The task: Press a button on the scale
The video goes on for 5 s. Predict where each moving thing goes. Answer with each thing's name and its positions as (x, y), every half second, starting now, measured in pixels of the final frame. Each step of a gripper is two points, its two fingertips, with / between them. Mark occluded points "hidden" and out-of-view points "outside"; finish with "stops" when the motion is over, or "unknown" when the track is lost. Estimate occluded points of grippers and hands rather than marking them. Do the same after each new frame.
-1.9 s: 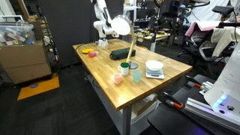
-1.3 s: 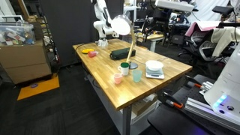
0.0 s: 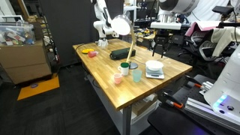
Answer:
gripper: (161, 57)/(153, 56) (159, 57)/(154, 56) (160, 58)/(160, 58) (164, 65)/(164, 65) (164, 68)/(164, 68) (164, 68)/(164, 68) (165, 72)/(165, 72) (161, 74)/(161, 74) stops

